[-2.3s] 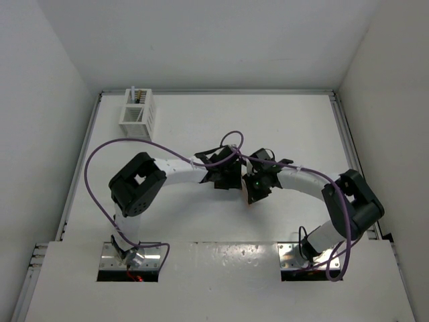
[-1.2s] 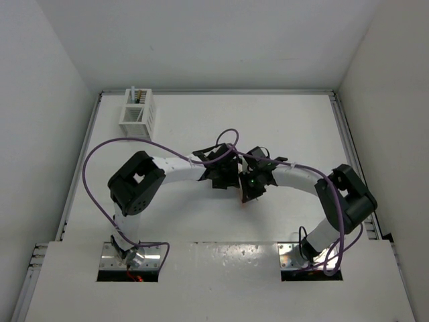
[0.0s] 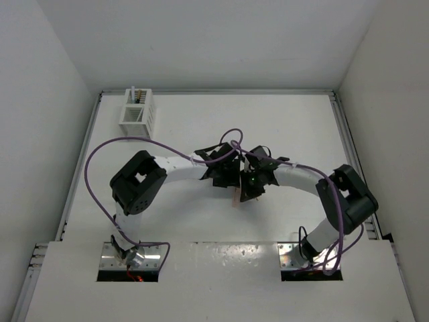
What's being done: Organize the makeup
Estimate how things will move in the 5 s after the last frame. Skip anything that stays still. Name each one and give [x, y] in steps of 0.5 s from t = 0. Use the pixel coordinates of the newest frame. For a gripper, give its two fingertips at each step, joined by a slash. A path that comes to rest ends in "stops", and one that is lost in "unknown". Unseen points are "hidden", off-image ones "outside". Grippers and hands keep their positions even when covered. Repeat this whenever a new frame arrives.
pink makeup tube: [237, 193] [235, 190] [229, 189] [224, 189] hidden hidden hidden hidden [136, 95] hidden hidden
robot's left gripper: [227, 186]/[239, 186] [227, 180]/[238, 183] [231, 180]/[233, 181] [228, 179]/[229, 179] [198, 105]/[200, 105] [134, 64]/[136, 64] [130, 68]/[132, 68] [131, 92]/[142, 91] [124, 78]/[139, 77] [127, 95]/[142, 94] [131, 110]/[146, 109]
robot's right gripper: [241, 200]/[242, 200] [262, 190]/[263, 190] [270, 193]/[270, 192] [273, 193]/[274, 193] [272, 196]/[273, 196] [267, 197]/[268, 197] [266, 199]/[266, 198] [267, 196]/[273, 194] [257, 184]/[260, 182] [252, 189]/[255, 187] [252, 188]/[254, 187]

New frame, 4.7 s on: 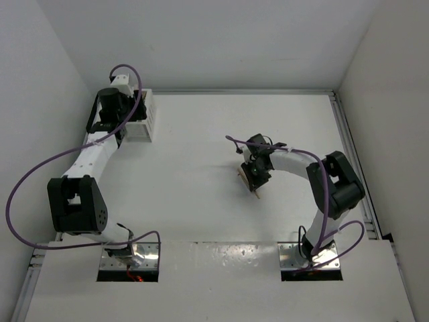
tan makeup pencil: [249, 183] [250, 174] [250, 164] [226, 153] [211, 145] [208, 144] [178, 125] hidden hidden hidden hidden
robot's left gripper: [130, 107]/[145, 107] [133, 111]/[147, 110] [153, 111]/[164, 114] [193, 122]/[202, 127] [197, 129]/[207, 134] [209, 136]/[209, 136] [192, 127]/[192, 127] [140, 95]/[140, 95] [134, 99]/[136, 99] [124, 100]/[138, 101] [125, 95]/[140, 96]
robot's right gripper: [252, 189]/[254, 188] [253, 187]/[254, 187] [254, 177]/[255, 177] [229, 155]/[229, 154] [213, 151]/[213, 151] [208, 150]/[209, 150] [203, 159]/[220, 149] [227, 177]/[246, 165] [236, 185]/[255, 172] [247, 193]/[260, 186] [252, 188]/[252, 188]

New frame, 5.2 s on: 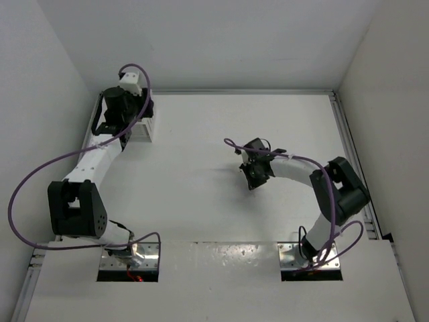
thin white makeup brush: [246, 181] [227, 162] [209, 146] [207, 147] [206, 147] hidden hidden hidden [140, 115] stops
robot's left gripper: [140, 101]/[154, 102] [189, 119]/[201, 126] [199, 139]/[210, 145] [206, 139]/[208, 140] [208, 141]/[209, 141] [157, 103]/[158, 104] [134, 101]/[135, 101] [124, 103]/[139, 105] [76, 94]/[100, 91] [84, 167]/[107, 163] [77, 175]/[100, 170]
robot's right gripper: [251, 187]/[251, 187] [216, 155]/[217, 154] [211, 151]/[212, 150] [208, 152]/[208, 152] [204, 156]/[212, 152] [210, 170]/[228, 160] [215, 174]/[233, 163] [222, 177]/[240, 165] [258, 174]/[282, 167] [286, 187]/[311, 189] [285, 197]/[311, 199]

